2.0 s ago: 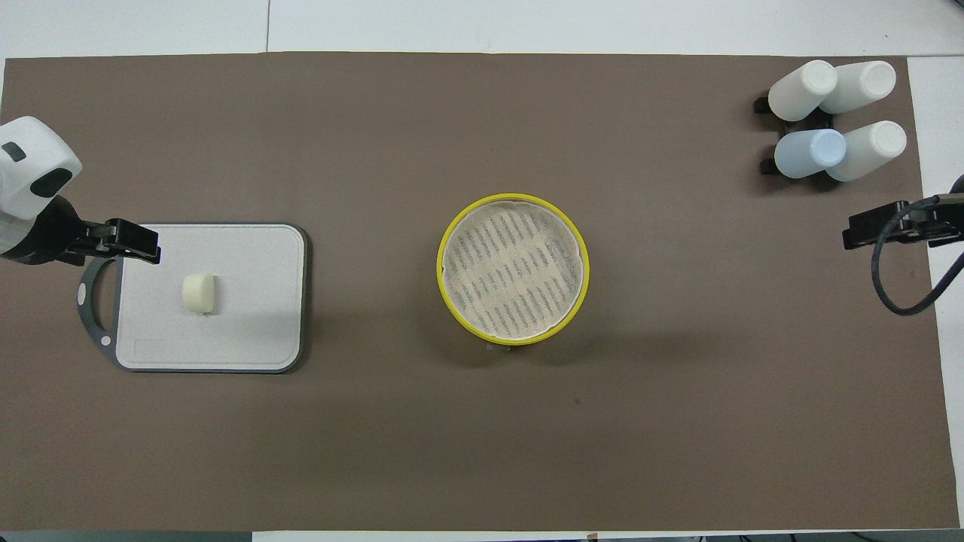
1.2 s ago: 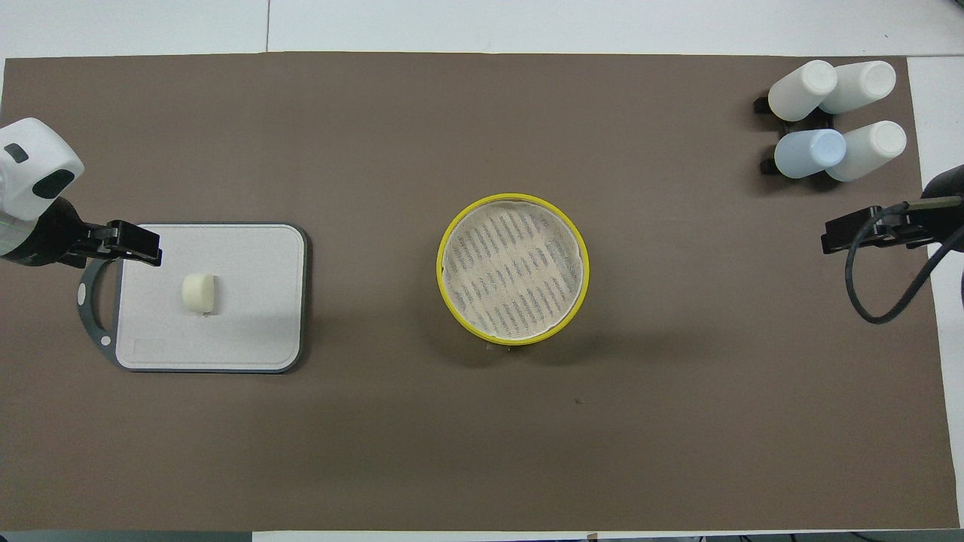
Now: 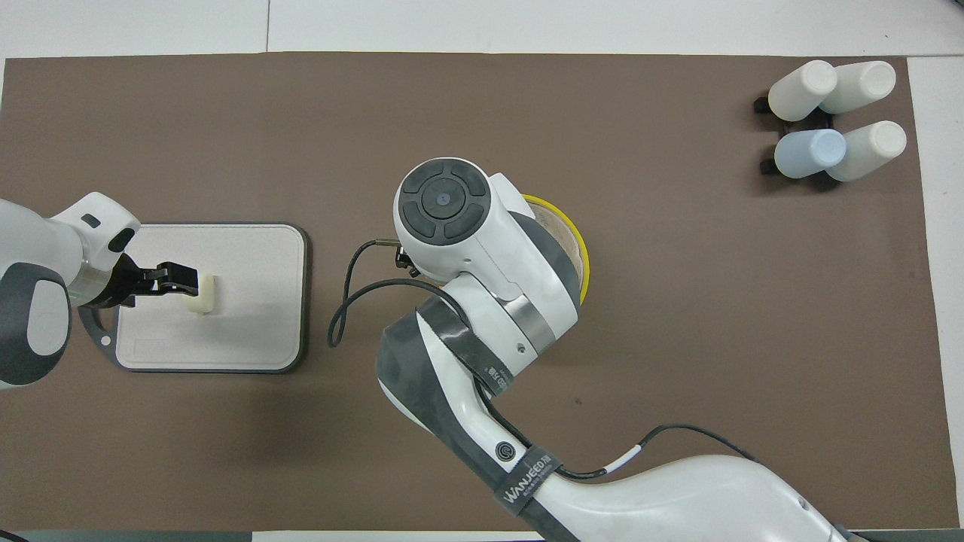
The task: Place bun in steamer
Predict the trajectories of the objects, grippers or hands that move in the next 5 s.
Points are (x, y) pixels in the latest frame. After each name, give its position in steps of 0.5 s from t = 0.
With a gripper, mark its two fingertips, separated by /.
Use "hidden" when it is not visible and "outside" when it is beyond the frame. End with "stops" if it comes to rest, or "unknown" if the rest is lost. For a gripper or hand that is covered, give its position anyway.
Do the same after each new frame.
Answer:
small white bun: (199, 292) (199, 292) (199, 292) (199, 292) (199, 292) (199, 294) (235, 275) (392, 267) (505, 277) hidden (508, 279)
yellow-rimmed steamer lid: (512, 268) (512, 268) (515, 269) (560, 253) (698, 204) (776, 194) (788, 195) (788, 197) stops
robot's left gripper: (191, 287)/(132, 298) (207, 289)/(151, 299) (212, 283)/(158, 293) (216, 286)/(169, 294) (213, 287)/(176, 294) (206, 289)/(185, 292) (236, 260)/(213, 267) (401, 253)/(379, 264) (512, 268)/(491, 277) (515, 269)/(494, 278) (528, 261)/(477, 283)
robot's right gripper: (491, 274)/(430, 266) (469, 273)/(416, 267) (447, 269)/(438, 268) (479, 250)/(473, 250) (632, 192)/(625, 192) (726, 189)/(720, 190) (724, 198)/(717, 199) stops

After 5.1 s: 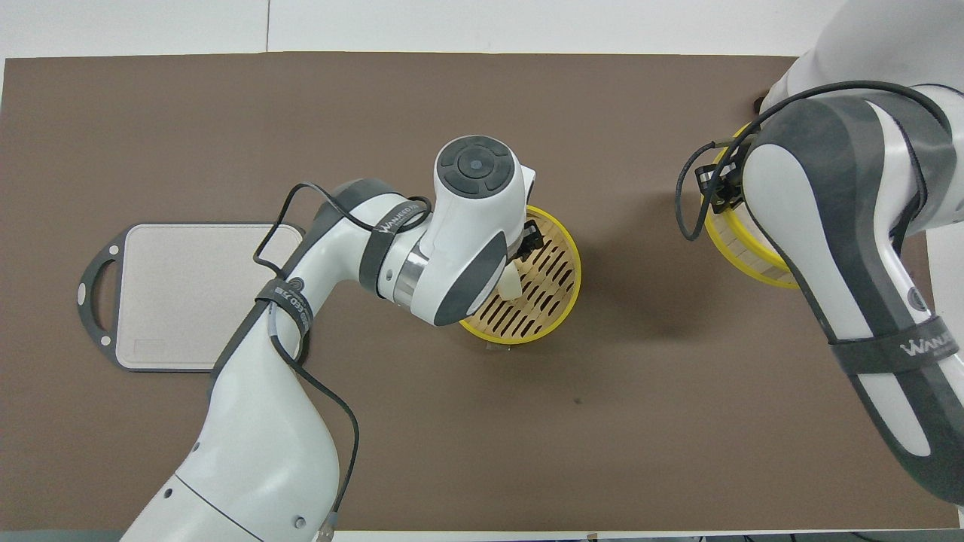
yellow-rimmed steamer lid: (788, 203) (725, 201) (592, 254) (526, 266) (513, 265) stops
robot's left gripper: (518, 255)/(467, 278) (338, 177)/(283, 218) (169, 189)/(107, 226) (134, 244)/(64, 272) (112, 260)/(40, 282) (126, 265)/(54, 283) (137, 267)/(61, 280) (133, 267)/(57, 280) (132, 262)/(57, 276) stops
robot's right gripper: (724, 206)/(717, 206) (661, 195)/(655, 195) (512, 241)/(506, 240) (446, 253)/(440, 252) (443, 245)/(437, 244) (447, 252)/(441, 250) (445, 252)/(440, 251) (453, 253)/(431, 247) (578, 217)/(511, 210) (842, 174)/(767, 179) (909, 221)/(836, 221)

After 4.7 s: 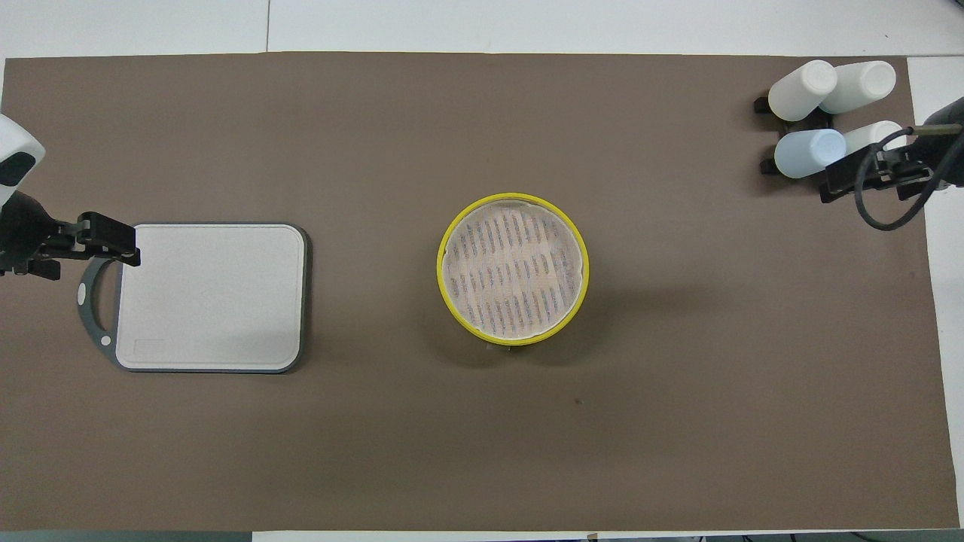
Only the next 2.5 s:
robot's right gripper: (902, 195)/(829, 198) (916, 226)/(841, 227) (917, 243)/(842, 245) (933, 233)/(854, 238) stops

